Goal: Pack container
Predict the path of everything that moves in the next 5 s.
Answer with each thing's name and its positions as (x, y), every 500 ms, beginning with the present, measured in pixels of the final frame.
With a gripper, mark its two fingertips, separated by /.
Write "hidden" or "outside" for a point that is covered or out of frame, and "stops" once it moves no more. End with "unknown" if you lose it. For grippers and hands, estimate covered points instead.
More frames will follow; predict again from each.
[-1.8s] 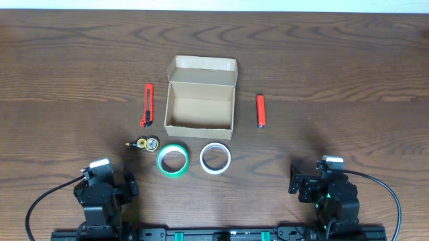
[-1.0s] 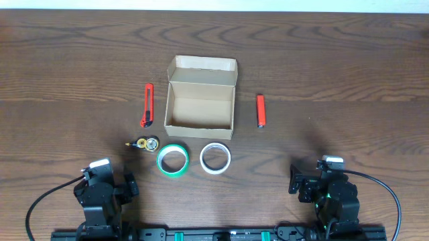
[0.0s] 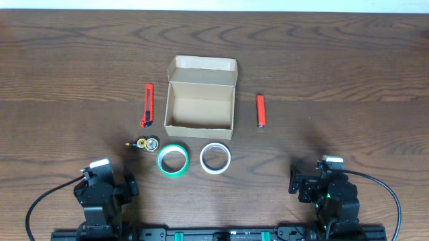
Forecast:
robot's right gripper: (293, 166)/(325, 168) (293, 166)/(325, 168) (293, 166)/(325, 168) (287, 164)/(318, 162) (293, 132)/(328, 133) (268, 95)/(303, 95) (257, 97)/(290, 97) (251, 110)/(281, 111) (250, 116)/(272, 117) (256, 116)/(260, 117) (257, 120)/(261, 120)

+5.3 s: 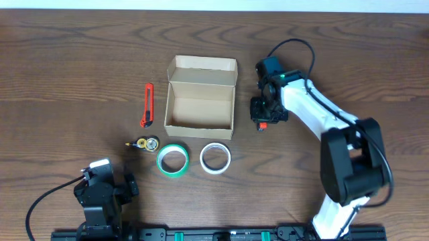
red stapler: (262, 112) (258, 100) (225, 99) (218, 103) (210, 107) (204, 110) (205, 108) stops
robot's right gripper: (259, 119)/(262, 119) (254, 106)/(257, 106) (222, 104)/(225, 103) (209, 103)/(211, 100) (204, 111)/(206, 108) (206, 114)/(209, 109) (205, 117)/(213, 101) (196, 107)/(208, 87) (222, 125)/(243, 111) (215, 177)/(246, 171) (219, 166)/(250, 176)

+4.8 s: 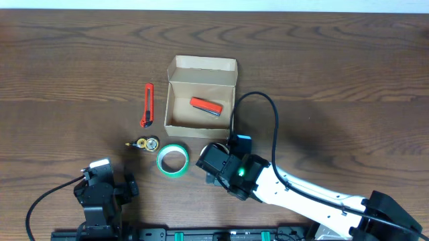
white tape roll: (215, 158) (215, 158) (215, 158) (215, 159) (214, 160) (225, 174) (222, 152) (222, 93) (209, 100) (205, 108) (207, 110)
robot's right gripper: (214, 169)/(247, 174) (217, 158)/(244, 172) (219, 160)/(236, 169) (224, 163)/(231, 167) (228, 167)/(228, 167) (240, 181)/(240, 181) (236, 156)/(236, 156) (234, 84)/(234, 84) (221, 95)/(221, 95) (215, 102)/(219, 99) (203, 108)/(227, 95)

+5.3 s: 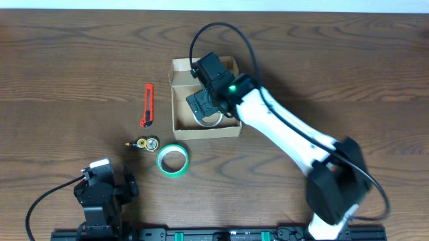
robot's left gripper: (91, 177)/(124, 168) (91, 177)/(124, 168) (91, 177)/(124, 168) (91, 177)/(124, 168) (91, 177)/(124, 168) (91, 178)/(125, 170) (88, 116)/(127, 112) (110, 96)/(142, 93) (120, 95)/(150, 93) (131, 105)/(160, 104) (135, 107)/(160, 107)
robot's right gripper: (195, 105)/(223, 89) (223, 116)/(257, 97) (270, 159)/(306, 143) (271, 164)/(307, 148) (274, 170)/(308, 155) stops

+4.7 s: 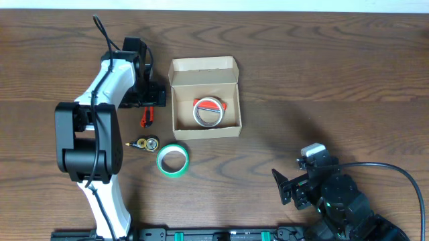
red utility knife: (147, 105) (147, 105) (148, 105) (149, 106) (150, 105) (151, 102) (152, 94) (152, 84) (185, 87) (207, 92) (207, 96)
robot's left gripper: (132, 106)/(161, 105) (136, 108)/(161, 107) (139, 111)/(161, 110) (144, 112)/(159, 112) (149, 112)/(155, 111) (150, 108)/(155, 108) (146, 95)/(151, 94) (140, 82)/(146, 81) (185, 89)/(192, 89) (198, 92)/(204, 89) (198, 98)/(201, 93)

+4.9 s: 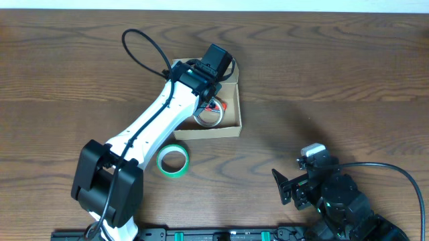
red utility knife: (207, 95) (207, 98) (210, 106) (212, 111) hidden hidden hidden hidden hidden hidden hidden
robot's left gripper: (197, 98)/(202, 93) (201, 101)/(203, 96) (214, 108)/(217, 101) (212, 119)/(221, 92) (196, 124)/(208, 94) (139, 152)/(145, 116) (146, 173)/(142, 142) (149, 162)/(148, 133) (150, 163)/(150, 134) (152, 160)/(152, 135) (154, 155)/(154, 137)

